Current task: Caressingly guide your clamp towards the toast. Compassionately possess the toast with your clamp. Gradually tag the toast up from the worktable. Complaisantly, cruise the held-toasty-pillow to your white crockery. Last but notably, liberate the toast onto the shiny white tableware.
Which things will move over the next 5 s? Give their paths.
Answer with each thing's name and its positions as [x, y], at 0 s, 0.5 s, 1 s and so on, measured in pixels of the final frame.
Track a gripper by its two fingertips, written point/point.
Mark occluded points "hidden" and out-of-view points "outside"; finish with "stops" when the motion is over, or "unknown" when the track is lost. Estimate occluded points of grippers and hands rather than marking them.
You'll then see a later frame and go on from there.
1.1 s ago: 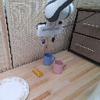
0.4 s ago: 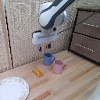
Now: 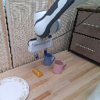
golden toy toast: [38, 73] [38, 73] [38, 73] [38, 73] [38, 73] [37, 69] [34, 63] [32, 57] [27, 58] [19, 67] [9, 77]
gripper: [46, 54]/[38, 57] [43, 61]/[35, 64] [42, 67]/[34, 70] [42, 72]/[34, 75] [42, 73]/[35, 76] [41, 72]/[36, 74] [40, 61]/[35, 63] [37, 54]/[31, 56] [31, 57]/[24, 59] [22, 65]/[14, 68] [11, 77]/[3, 80]

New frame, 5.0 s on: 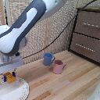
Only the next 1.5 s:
golden toy toast: [9, 77] [10, 85] [10, 89] [11, 89]
gripper: [11, 77]/[3, 80] [8, 88]/outside [12, 90]/[3, 94] [11, 85]/[1, 89]

